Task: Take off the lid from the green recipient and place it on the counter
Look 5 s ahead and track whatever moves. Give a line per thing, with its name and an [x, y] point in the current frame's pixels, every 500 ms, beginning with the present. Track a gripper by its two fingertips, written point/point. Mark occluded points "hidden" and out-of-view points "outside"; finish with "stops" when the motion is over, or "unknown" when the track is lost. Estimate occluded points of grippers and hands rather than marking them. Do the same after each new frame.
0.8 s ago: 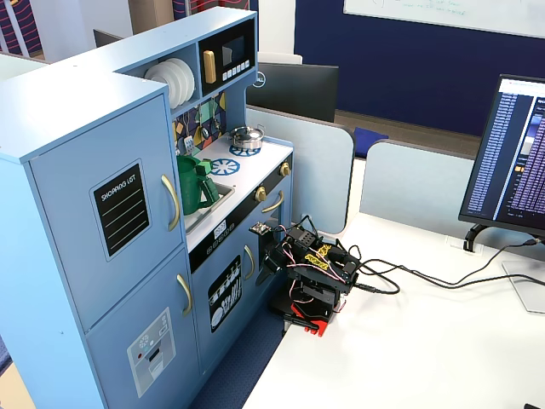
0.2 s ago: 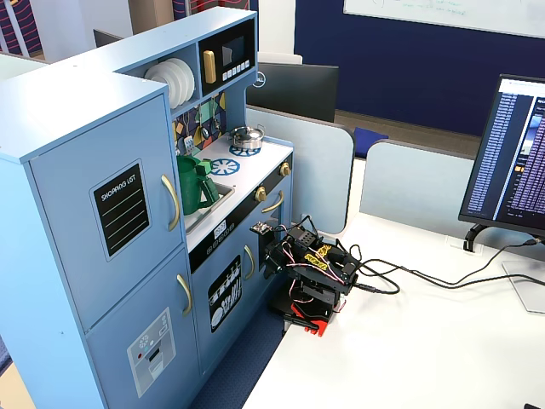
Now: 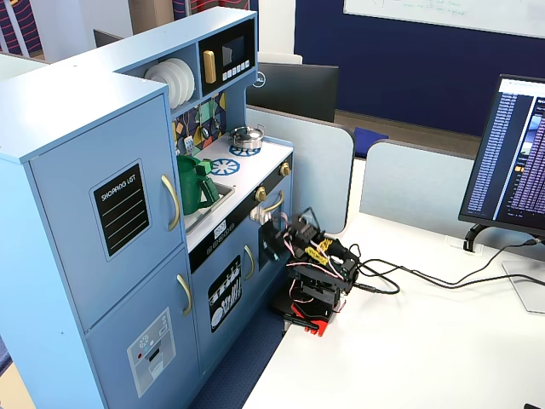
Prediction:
green lid: [187, 165] [187, 165] [187, 165] [187, 165] [190, 163] [204, 152] [218, 142] [229, 136] [230, 151] [231, 165] [232, 171]
black robot gripper: [273, 262]/[278, 256] [215, 202]/[230, 184] [203, 187]/[218, 170] [195, 175]/[209, 161] [194, 168]/[207, 157] [209, 158]/[222, 147] [225, 148]/[237, 137] [237, 143]/[248, 132] [234, 156]/[247, 146] [231, 170]/[247, 161] [232, 221]/[246, 209]

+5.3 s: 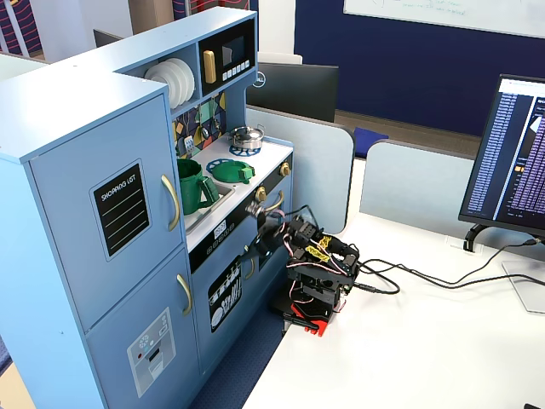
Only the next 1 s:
black robot gripper: [234, 267]/[245, 252] [235, 273]/[247, 256] [259, 288]/[261, 285]

